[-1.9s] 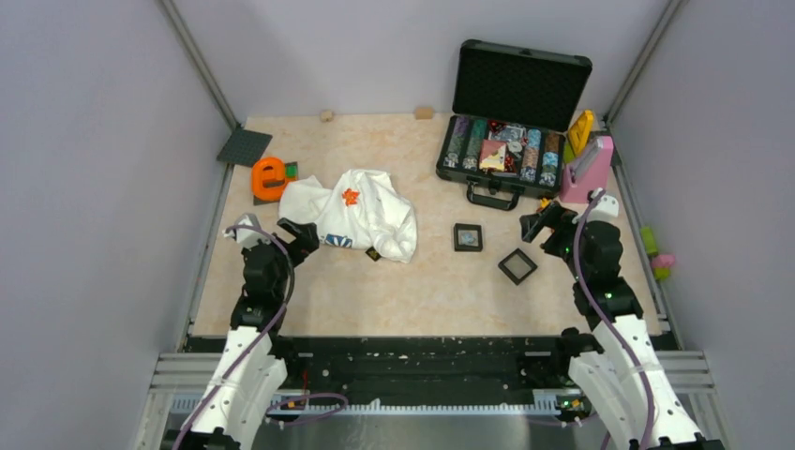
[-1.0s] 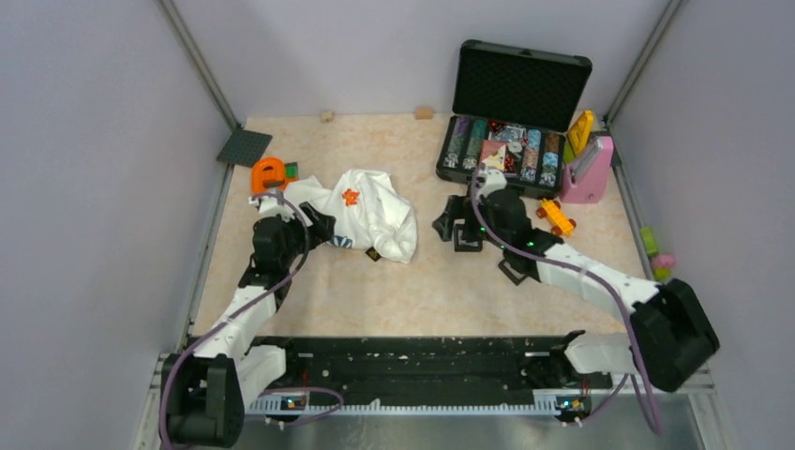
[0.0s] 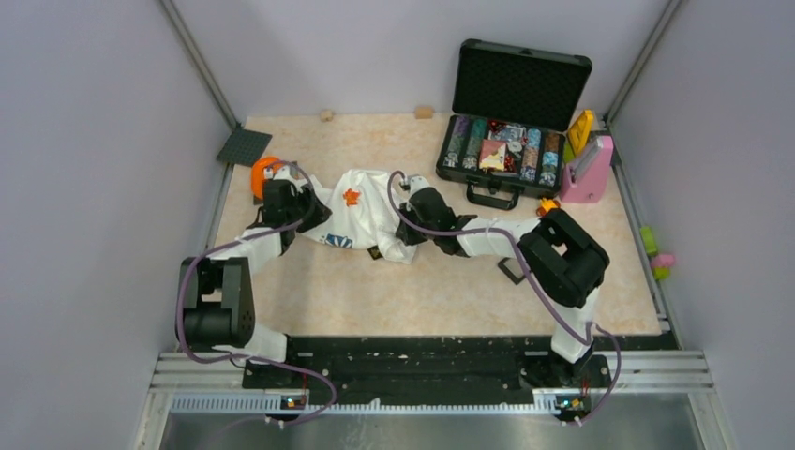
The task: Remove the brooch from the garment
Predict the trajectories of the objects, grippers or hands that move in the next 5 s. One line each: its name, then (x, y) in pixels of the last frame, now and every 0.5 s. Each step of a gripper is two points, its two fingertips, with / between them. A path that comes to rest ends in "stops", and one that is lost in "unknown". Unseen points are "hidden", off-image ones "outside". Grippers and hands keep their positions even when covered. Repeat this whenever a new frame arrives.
white printed garment: (354, 216) (371, 233) (377, 247) stops
orange leaf-shaped brooch: (352, 196) (365, 213) (371, 223) stops
robot's left gripper: (319, 217)/(330, 212) (336, 230)/(336, 230) (321, 235)/(341, 231) (356, 223)/(374, 223) (362, 219)/(382, 220) (363, 225)/(383, 225) (364, 225)/(382, 224) (367, 226)/(381, 224) (365, 222)/(372, 221) (362, 221)/(378, 222) (366, 221)/(380, 223)
robot's right gripper: (397, 234)/(397, 234) (439, 245)/(440, 245) (433, 240)/(451, 234) (411, 228)/(430, 221) (402, 236)/(421, 230) (403, 236)/(418, 232) (406, 238)/(416, 236) (408, 237)/(409, 237) (406, 235)/(406, 235) (402, 234)/(408, 232) (398, 230)/(415, 226)

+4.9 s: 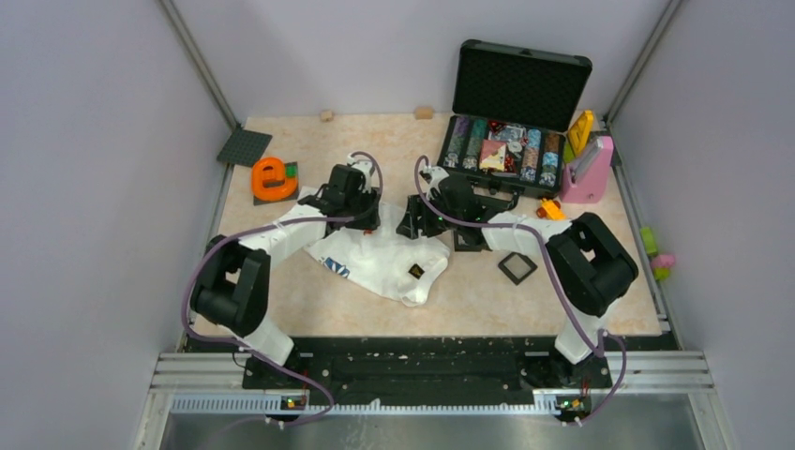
orange leaf-shaped brooch: (368, 226) (365, 227) (363, 227) (360, 229) (353, 225) (359, 195) (373, 180) (383, 187) (386, 191) (370, 189) (355, 203)
robot's left gripper: (365, 221)/(379, 223) (369, 219)/(373, 220) (362, 217)/(362, 217) (360, 219)/(360, 219) (355, 218)/(355, 218) (353, 195)/(353, 195) (365, 177)/(365, 177) (375, 185)/(375, 185) (378, 188)/(378, 188) (362, 182)/(362, 182) (348, 198)/(348, 198)
robot's right gripper: (398, 229)/(414, 225) (399, 229)/(415, 225) (398, 230)/(415, 225) (398, 231)/(414, 226) (391, 229)/(408, 223) (388, 212)/(405, 203) (393, 186)/(410, 174) (391, 196)/(404, 179) (390, 190)/(401, 176) (393, 190)/(407, 178) (378, 201)/(394, 187)

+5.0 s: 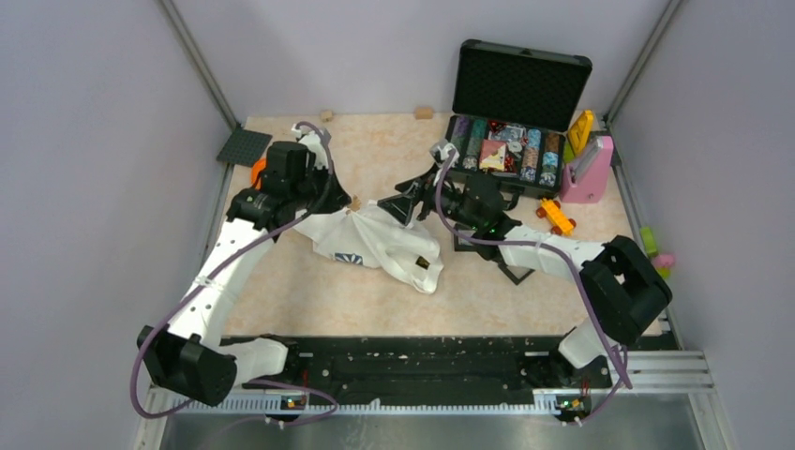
orange leaf-shaped brooch: (354, 204) (359, 217) (364, 216) (366, 218) (358, 220) (352, 225) (362, 225) (369, 222) (371, 221) (370, 220) (363, 212)
robot's left gripper: (348, 199)/(348, 199) (354, 211)/(354, 211) (362, 210)/(362, 210) (360, 210)/(360, 210) (352, 214)/(352, 214) (349, 217)/(349, 217) (361, 215)/(361, 215) (366, 210)/(366, 210) (368, 209)/(368, 209) (369, 209)/(369, 209) (357, 206)/(357, 206)
robot's right gripper: (378, 202)/(394, 187) (366, 217)/(382, 206) (366, 217)/(381, 207) (372, 229)/(388, 216) (382, 229)/(382, 229) (374, 226)/(393, 213) (370, 217)/(388, 210) (371, 212)/(388, 208) (371, 213)/(386, 209) (371, 215)/(387, 208) (373, 229)/(390, 218)

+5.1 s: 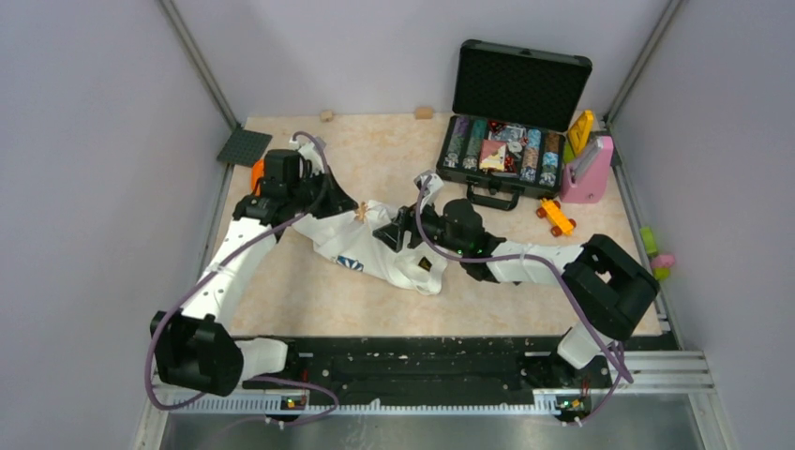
orange leaf-shaped brooch: (361, 211) (354, 189) (375, 189) stops
robot's left gripper: (356, 204)/(356, 204) (346, 185)/(346, 185) (364, 183)/(364, 183) (370, 184)/(370, 184) stops
robot's right gripper: (374, 232)/(390, 221) (376, 242)/(392, 230) (385, 220)/(402, 208) (384, 201)/(398, 195) (384, 189)/(392, 186) (384, 188)/(388, 187) (385, 188)/(387, 188) (382, 188)/(384, 187) (379, 188)/(381, 187) (378, 188)/(382, 187) (384, 184)/(398, 182)

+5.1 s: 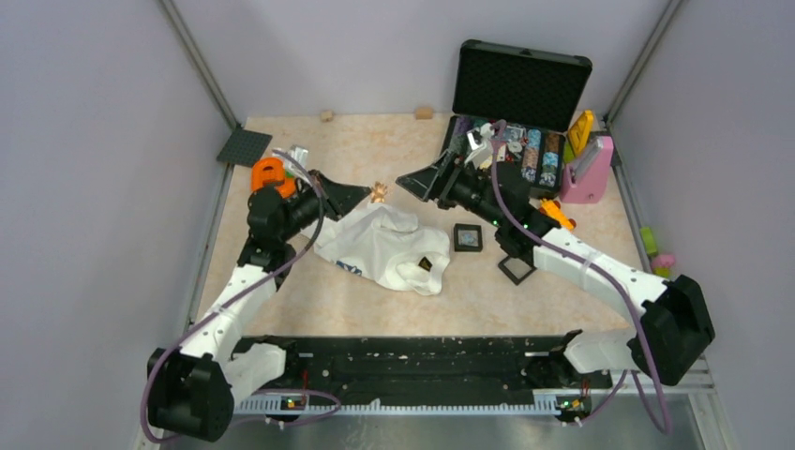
orange leaf-shaped brooch: (379, 191) (389, 192) (395, 195) (396, 195) (399, 201) (395, 210) (391, 217) (391, 218) (391, 219) (390, 225) (389, 231)
robot's left gripper: (369, 188)/(369, 188) (382, 195)/(382, 195) (391, 199)/(391, 199) (390, 194)/(397, 209) (381, 192)/(401, 229) (384, 194)/(403, 233) (388, 198)/(403, 232) (389, 199)/(403, 232) (390, 201)/(402, 230) (393, 207)/(401, 227) (391, 215)/(399, 232)
robot's right gripper: (398, 179)/(413, 183) (404, 186)/(412, 199) (401, 190)/(404, 197) (402, 189)/(402, 190) (410, 198)/(410, 198) (400, 206)/(400, 206) (397, 209)/(397, 209) (397, 212)/(397, 212) (397, 212)/(397, 212) (396, 213)/(398, 212) (429, 213)/(446, 212)

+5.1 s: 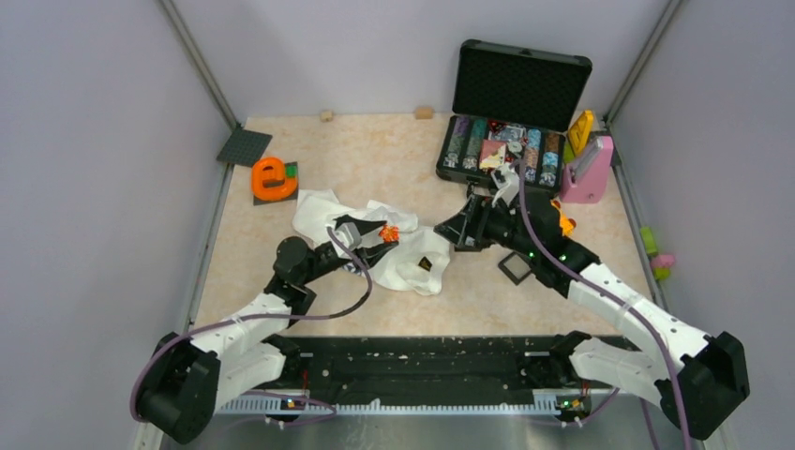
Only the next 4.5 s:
white printed garment: (376, 245) (372, 243) (361, 227) (349, 206) stops
orange leaf-shaped brooch: (389, 232) (368, 228) (365, 230) (379, 240) (401, 255) (406, 259) stops
black square box lid with clear window: (517, 266) (517, 266) (517, 266) (517, 266) (517, 266) (511, 269) (500, 276) stops
robot's left gripper: (389, 223)/(398, 240) (360, 214)/(374, 228) (354, 221)/(368, 233) (379, 233)/(390, 245) (404, 248)/(411, 264) (408, 250)/(414, 266) stops
robot's right gripper: (436, 227)/(455, 225) (396, 257)/(413, 254) (346, 179)/(365, 178) (453, 190)/(485, 188) (518, 243)/(549, 259) (503, 243)/(531, 257) (483, 265)/(513, 272) (479, 276)/(511, 277) stops

